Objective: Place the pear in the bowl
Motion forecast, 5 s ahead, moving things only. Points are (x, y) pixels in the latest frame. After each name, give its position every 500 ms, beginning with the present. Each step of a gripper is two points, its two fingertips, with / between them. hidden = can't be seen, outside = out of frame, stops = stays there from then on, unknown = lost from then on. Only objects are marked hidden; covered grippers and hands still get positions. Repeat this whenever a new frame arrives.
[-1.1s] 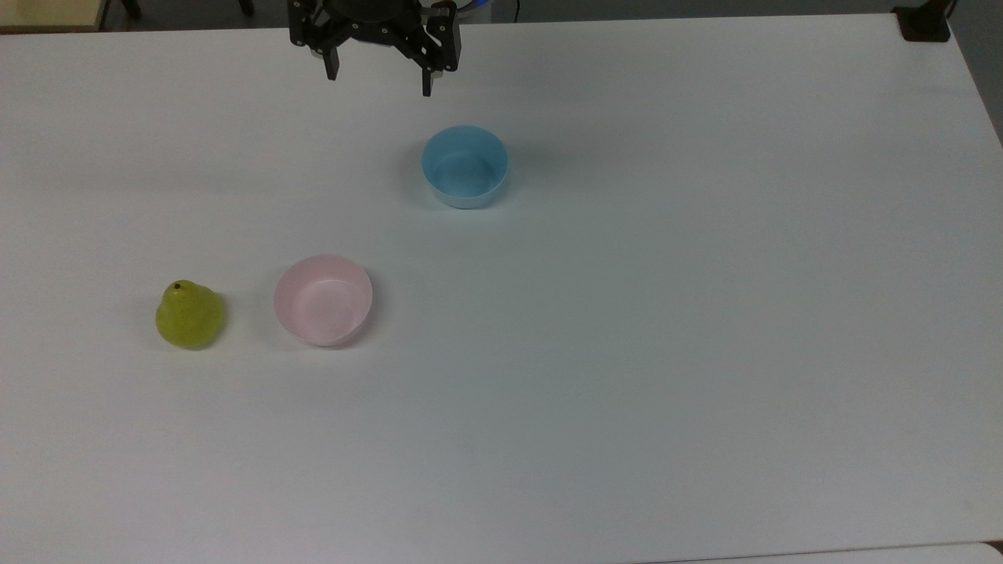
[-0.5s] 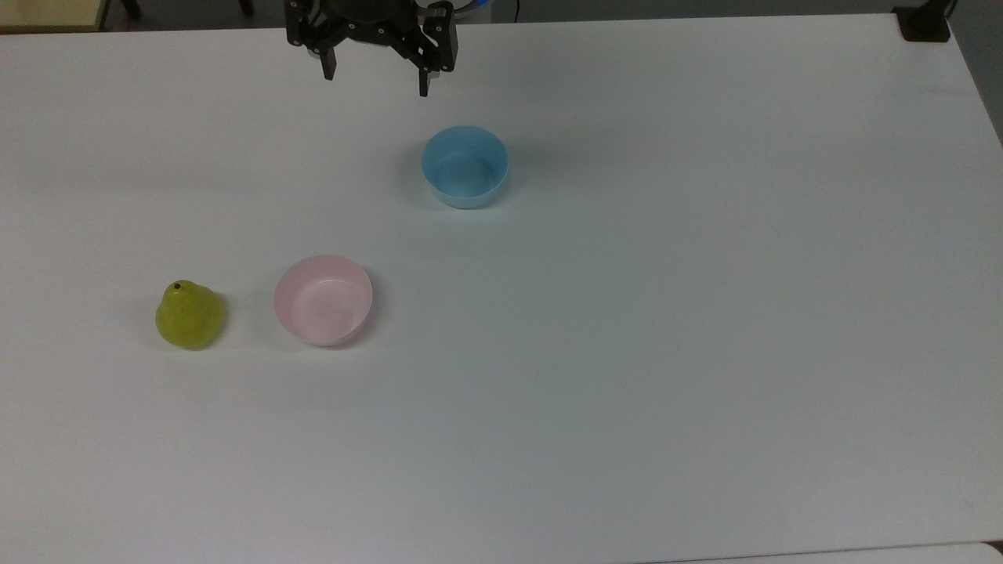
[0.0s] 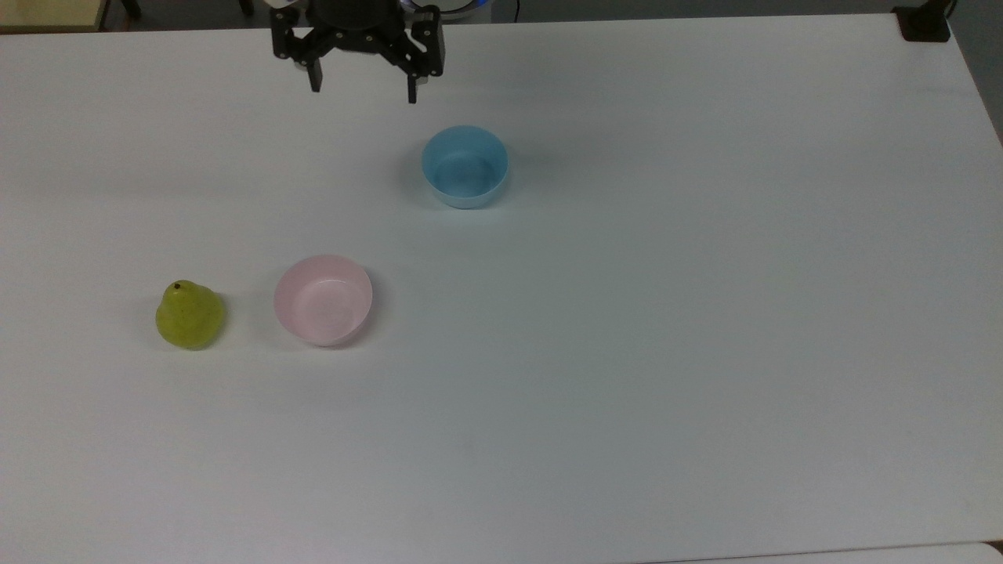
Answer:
green pear: (190, 315) (190, 315) (190, 315) (190, 315) (187, 316) (178, 318) (178, 307) (197, 262) (295, 263) (309, 275) (312, 289)
gripper: (320, 86)/(407, 96) (227, 151)/(313, 163) (171, 216)/(250, 233) (148, 260)/(222, 278) (144, 293)/(213, 310) (154, 314)/(205, 327) (136, 311)/(188, 325) (155, 251)/(209, 268) (279, 258)/(329, 274) (285, 266)/(333, 282) (288, 284)/(336, 299)

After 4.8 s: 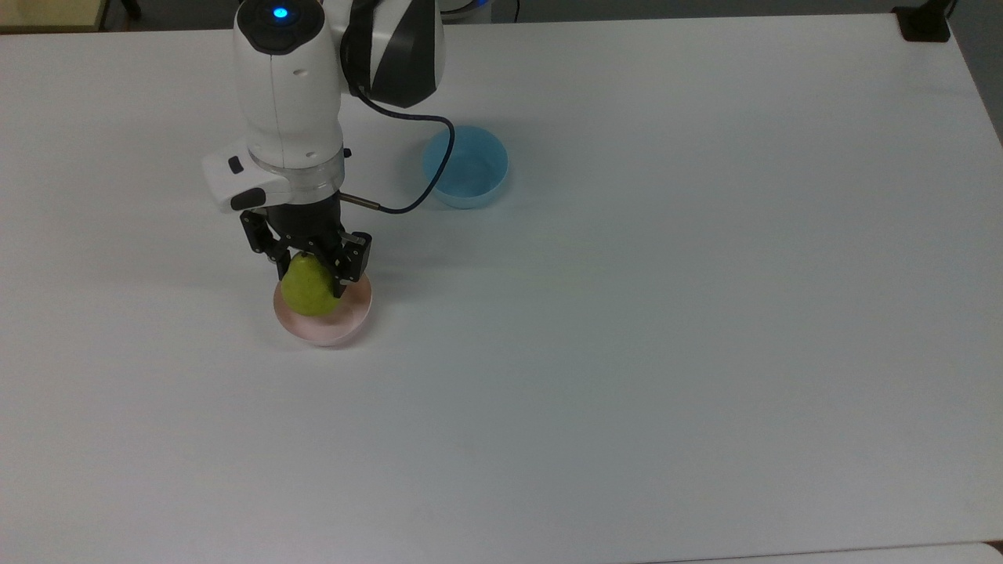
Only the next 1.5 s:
green pear: (312, 284) (314, 298) stops
gripper: (287, 277)/(335, 292) (290, 293)/(337, 308) (273, 291)/(342, 312) (320, 216)/(397, 233)

